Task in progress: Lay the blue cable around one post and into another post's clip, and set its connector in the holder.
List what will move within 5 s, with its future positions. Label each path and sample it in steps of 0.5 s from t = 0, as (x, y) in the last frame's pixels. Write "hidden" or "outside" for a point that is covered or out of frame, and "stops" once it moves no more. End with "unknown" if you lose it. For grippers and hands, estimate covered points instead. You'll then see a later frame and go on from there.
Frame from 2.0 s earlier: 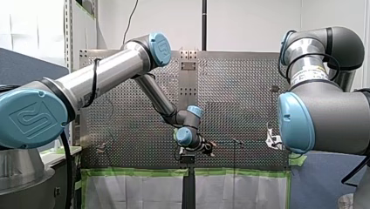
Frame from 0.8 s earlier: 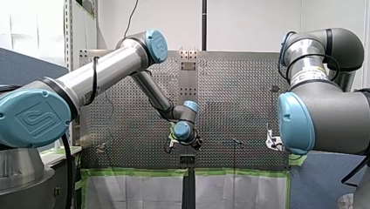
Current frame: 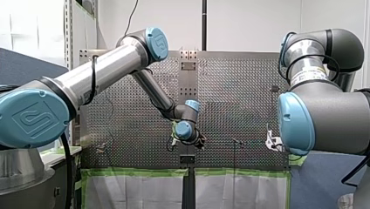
robot's left gripper: (203, 144) (205, 140) (204, 130) (207, 124) (210, 122) (210, 121) (210, 121) (210, 121) (206, 115) (197, 106) (186, 102)

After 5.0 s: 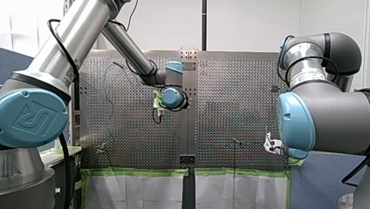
robot's left gripper: (186, 102) (179, 98) (170, 93) (157, 89) (147, 84) (136, 77) (121, 79) (110, 75) (101, 70) (97, 68) (103, 64)

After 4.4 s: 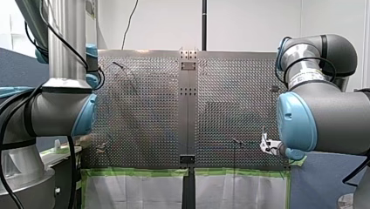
robot's left gripper: (96, 67) (104, 66) (96, 64) (100, 65) (104, 69) (109, 74) (108, 66) (108, 70) (105, 69) (105, 73) (104, 75)
robot's right gripper: (272, 145) (271, 145) (271, 145) (271, 145) (271, 145) (271, 145) (271, 145) (271, 145) (273, 145) (273, 144) (271, 135)

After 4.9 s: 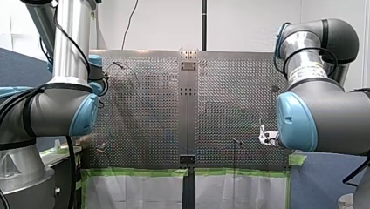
blue cable: (160, 113) (163, 112) (167, 111) (171, 109) (177, 105) (179, 103) (178, 105) stops
robot's left gripper: (104, 75) (106, 75) (108, 81) (109, 81) (110, 81) (111, 80) (112, 80) stops
robot's right gripper: (271, 137) (272, 132) (273, 121) (276, 104) (278, 89) (281, 76) (282, 87) (279, 87) (277, 88) stops

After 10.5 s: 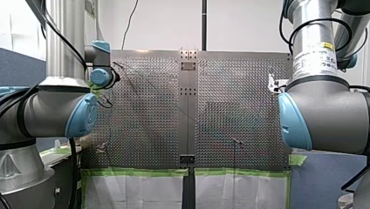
robot's left gripper: (116, 77) (117, 74) (115, 72) (113, 63) (109, 48) (116, 40) (115, 31) (115, 27) (114, 36) (114, 39) (113, 47)

